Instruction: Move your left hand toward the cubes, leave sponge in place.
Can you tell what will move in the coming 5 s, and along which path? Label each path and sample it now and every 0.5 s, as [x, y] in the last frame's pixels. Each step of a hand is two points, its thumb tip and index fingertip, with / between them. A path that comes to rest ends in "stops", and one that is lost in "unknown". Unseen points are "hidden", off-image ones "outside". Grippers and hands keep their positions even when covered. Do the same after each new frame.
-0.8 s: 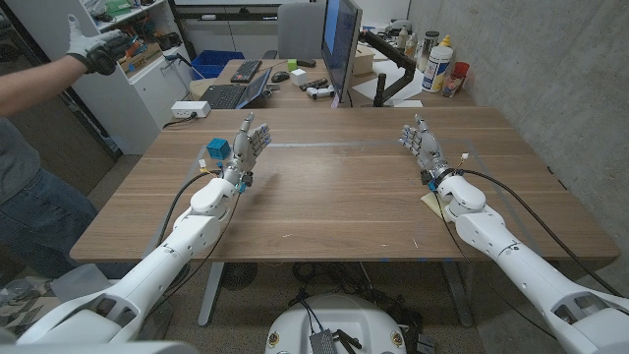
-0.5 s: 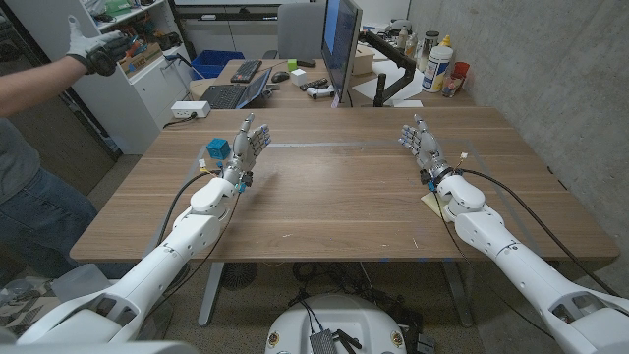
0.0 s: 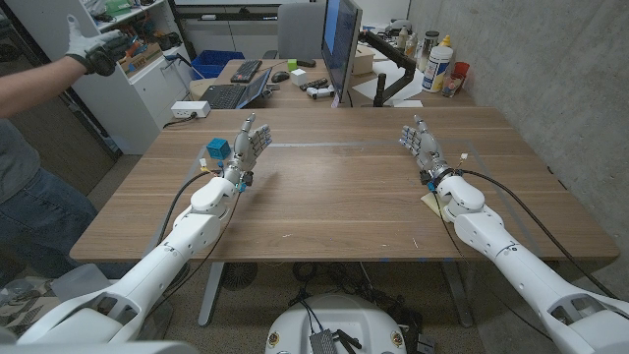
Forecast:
left robot hand: [254, 113]/[267, 126] [255, 112]/[268, 125] [251, 113]/[263, 124] [248, 114]/[258, 124] [243, 115]/[251, 125] [242, 118]/[244, 125] [241, 120]/[236, 124] [238, 121]/[232, 120] [235, 121]/[225, 118] [230, 122]/[217, 115] [225, 121]/[212, 114]

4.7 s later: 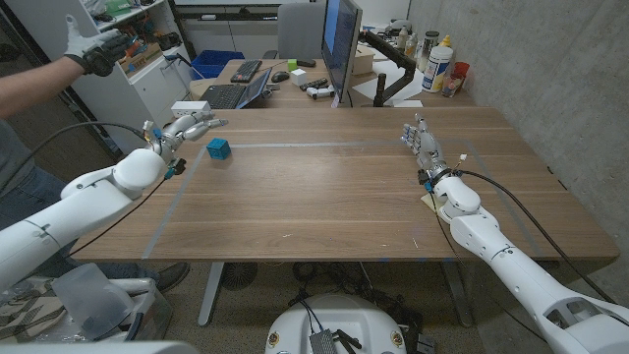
gloved human hand: [69, 16]/[118, 31] [66, 13]/[115, 29] [63, 11]/[113, 27] [61, 9]/[111, 24] [59, 6]/[110, 22] [58, 6]/[109, 21] [57, 6]/[108, 21] [54, 5]/[105, 20] [49, 4]/[102, 18] [45, 3]/[99, 17] [42, 3]/[96, 17]

